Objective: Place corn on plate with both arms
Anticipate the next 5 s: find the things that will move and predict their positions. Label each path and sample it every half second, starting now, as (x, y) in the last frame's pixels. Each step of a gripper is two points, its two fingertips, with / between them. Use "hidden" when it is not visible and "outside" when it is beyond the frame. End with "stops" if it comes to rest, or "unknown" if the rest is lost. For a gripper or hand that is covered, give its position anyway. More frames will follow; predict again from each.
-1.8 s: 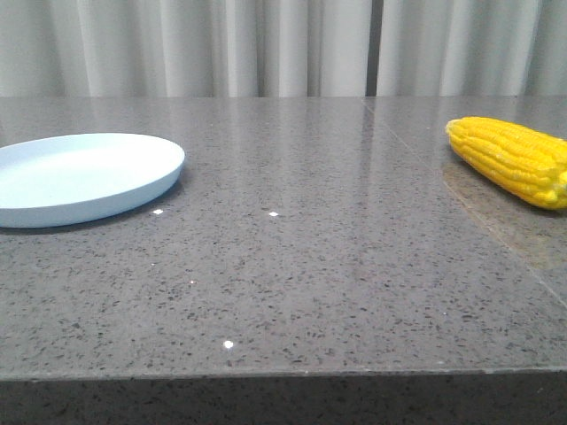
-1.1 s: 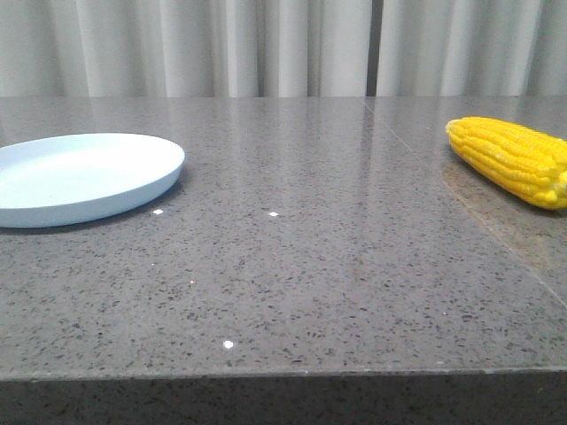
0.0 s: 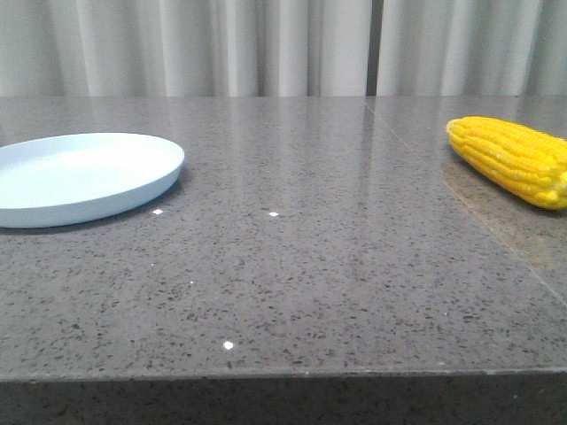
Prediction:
light blue plate: (67, 180) (67, 180) (67, 180) (79, 174) (92, 169) (104, 164) (184, 168) (236, 175) (242, 182) stops
robot's left gripper: outside outside outside outside outside outside/(2, 133) (136, 116)/(138, 115) (143, 147)/(145, 147) (98, 116)/(143, 108) outside outside

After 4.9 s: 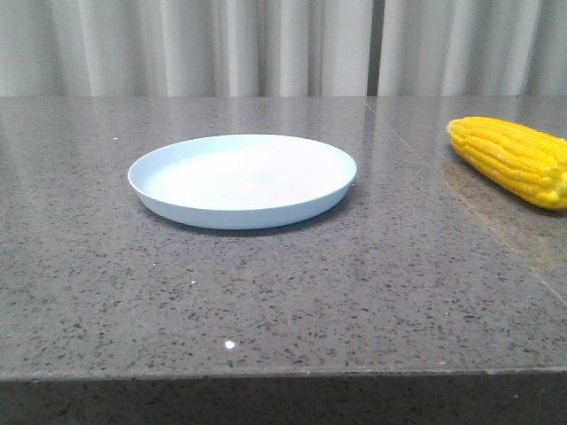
yellow corn cob: (517, 162) (517, 162) (517, 162) (517, 162) (517, 162) (519, 122) (404, 101) (307, 121) (283, 158) stops
robot's right gripper: outside outside outside outside (480, 118)/(542, 124) (488, 144)/(531, 148) (406, 30)/(452, 36) (258, 133)/(305, 141) (244, 153)/(313, 164) (352, 38)/(406, 51) outside

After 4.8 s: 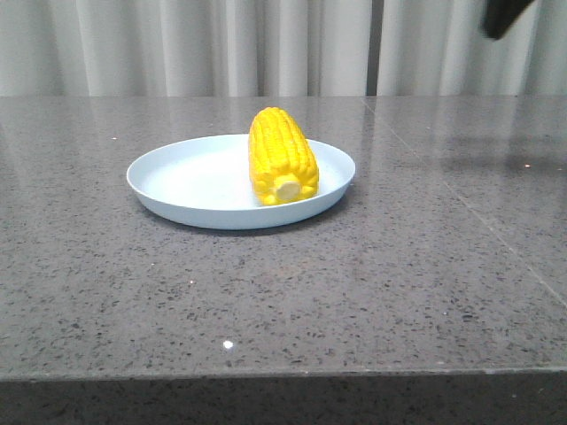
robot's right gripper: (495, 25)/(495, 25) outside outside outside outside outside outside outside outside outside outside

